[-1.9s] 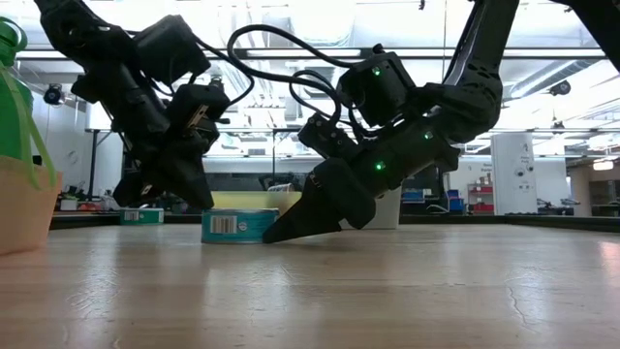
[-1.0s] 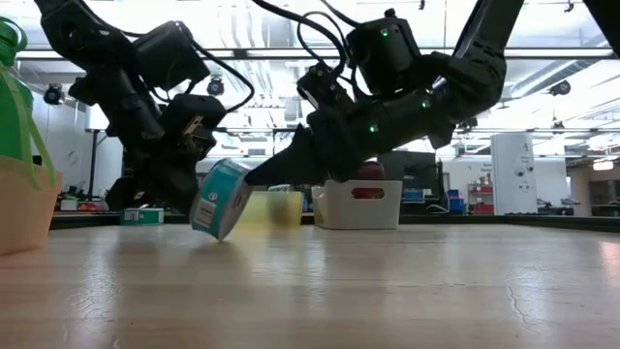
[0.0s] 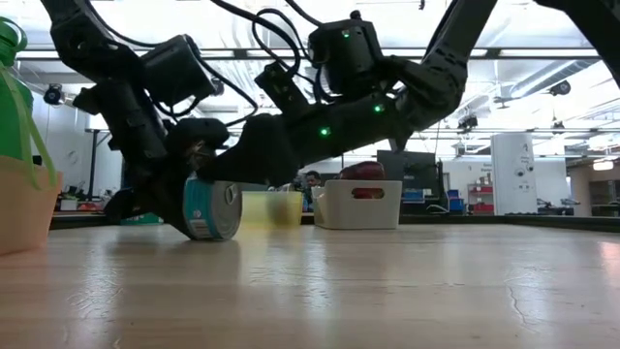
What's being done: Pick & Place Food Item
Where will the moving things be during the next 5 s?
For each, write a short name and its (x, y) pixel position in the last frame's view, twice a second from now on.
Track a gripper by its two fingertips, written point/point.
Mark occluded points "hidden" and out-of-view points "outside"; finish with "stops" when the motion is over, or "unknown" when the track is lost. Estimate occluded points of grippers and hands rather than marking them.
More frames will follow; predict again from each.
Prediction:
blue tuna can: (212, 206) (220, 205) (228, 204) stops
robot's left gripper: (193, 241)/(193, 241) (193, 231)/(194, 230) (189, 158)/(190, 158) (219, 68)/(219, 67) (242, 85)/(242, 85) (245, 83)/(245, 83) (246, 74)/(246, 74) (247, 90)/(247, 89) (261, 97)/(262, 95) (231, 135)/(271, 125) (216, 170)/(267, 162)
robot's right gripper: (204, 183)/(221, 177) (212, 171)/(227, 166) (241, 94)/(250, 101) (343, 69)/(342, 82) (398, 115)/(394, 123) (411, 105)/(409, 115) (401, 100)/(401, 110) (399, 107)/(399, 116) stops

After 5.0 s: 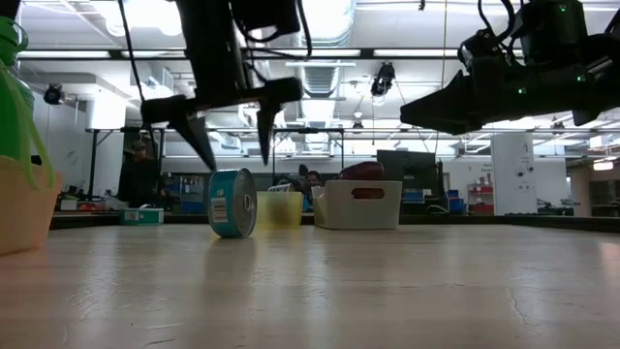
blue tuna can: (232, 204) (232, 204) (233, 198) (236, 171) (238, 144) (241, 125) (246, 137) (250, 149) (251, 173) (252, 188) (253, 196)
robot's left gripper: (216, 170)/(267, 162) (207, 204)/(259, 195) (221, 217)/(258, 208) (231, 214)/(250, 210) (235, 202)/(253, 197) (244, 123)/(257, 119) (241, 146)/(252, 140) (248, 158)/(260, 156) (251, 181)/(263, 180) (248, 186)/(262, 184) (247, 186)/(266, 184)

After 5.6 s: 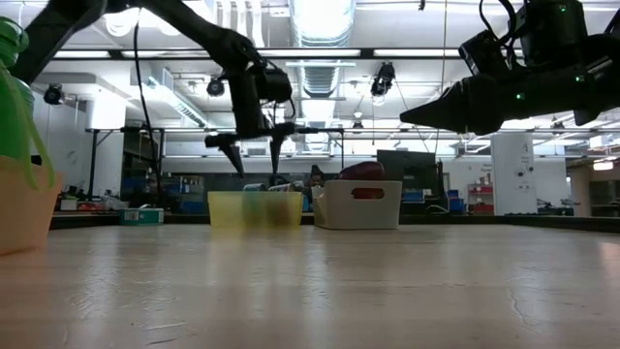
robot's left gripper: (244, 178)/(275, 173) (223, 119)/(256, 113) (176, 129)/(211, 128) (144, 170)/(177, 171) (143, 185)/(175, 186) (143, 203)/(173, 205) (138, 204)/(170, 206) (130, 208)/(164, 208) (142, 171)/(179, 176) (205, 145)/(240, 136) (216, 178)/(254, 161)
robot's right gripper: (400, 118)/(401, 118) (400, 118)/(401, 118) (400, 118)/(401, 118) (400, 118)/(401, 118) (400, 118)/(401, 118) (400, 118)/(401, 118) (400, 118)/(401, 118) (400, 118)/(401, 118) (400, 118)/(401, 118) (421, 97)/(400, 102) (434, 89)/(404, 96)

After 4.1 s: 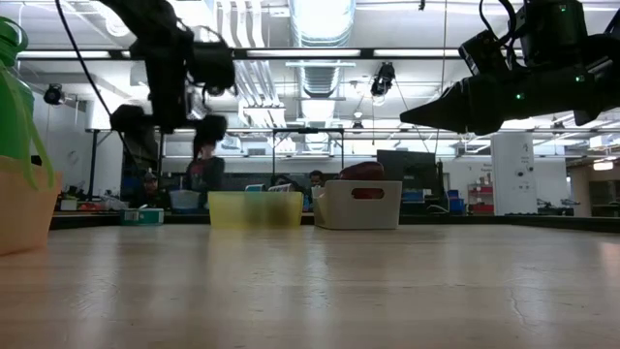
robot's left gripper: (157, 162)/(194, 165) (207, 147)/(242, 139) (215, 180)/(253, 162) (185, 169)/(222, 160) (150, 180)/(187, 175) (120, 194)/(158, 194) (102, 198)/(141, 201) (99, 210)/(138, 214) (106, 208)/(145, 210) (101, 207)/(140, 210) (109, 210)/(149, 213)
robot's right gripper: (400, 118)/(401, 118) (433, 90)/(404, 96) stops

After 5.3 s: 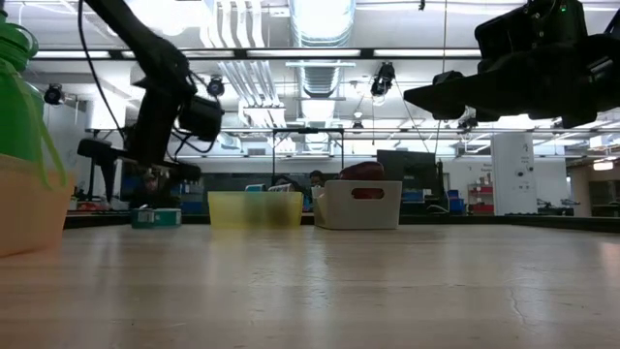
teal tuna can: (156, 218) (203, 222) (250, 226) (278, 228) stops
robot's left gripper: (107, 206)/(151, 215) (166, 217)/(216, 210) (260, 178)/(293, 160) (259, 178)/(295, 159) (247, 192)/(259, 201) (269, 176)/(270, 183) (271, 172)/(271, 174) (267, 172)/(264, 172) (220, 201)/(210, 201) (225, 198)/(216, 198) (223, 199)/(215, 200)
robot's right gripper: (434, 90)/(404, 96) (434, 90)/(404, 96) (434, 90)/(404, 96) (434, 89)/(404, 96) (434, 89)/(404, 96) (434, 90)/(404, 96) (434, 90)/(404, 96) (433, 88)/(404, 95) (422, 55)/(395, 78) (379, 154)/(362, 163) (343, 205)/(330, 206)

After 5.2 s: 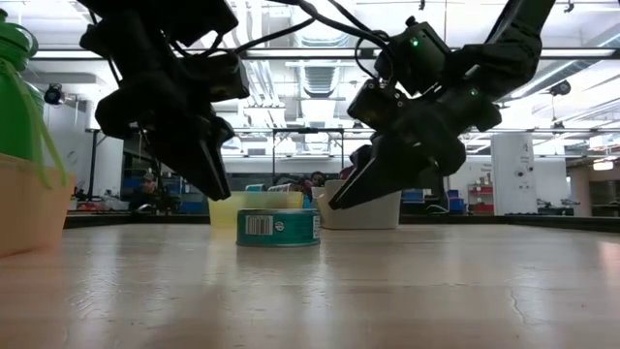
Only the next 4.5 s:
teal tuna can: (278, 228) (278, 228) (278, 228) (267, 228) (267, 228) (267, 223) (270, 211) (271, 200) (269, 200) (280, 201)
robot's left gripper: (225, 199)/(217, 199) (227, 198)/(219, 199) (231, 196)/(224, 197) (232, 197)/(225, 199) (228, 221)/(221, 225) (227, 225)/(219, 229) (226, 226)/(219, 230) (251, 209)/(246, 212) (241, 212)/(236, 215) (247, 123)/(248, 115)
robot's right gripper: (340, 204)/(332, 206) (334, 200)/(330, 202) (325, 234)/(324, 234) (311, 236)/(310, 236) (311, 236)/(310, 236) (304, 220)/(302, 220) (291, 164)/(289, 165) (269, 135)/(268, 136) (271, 142)/(270, 143) (300, 130)/(300, 130)

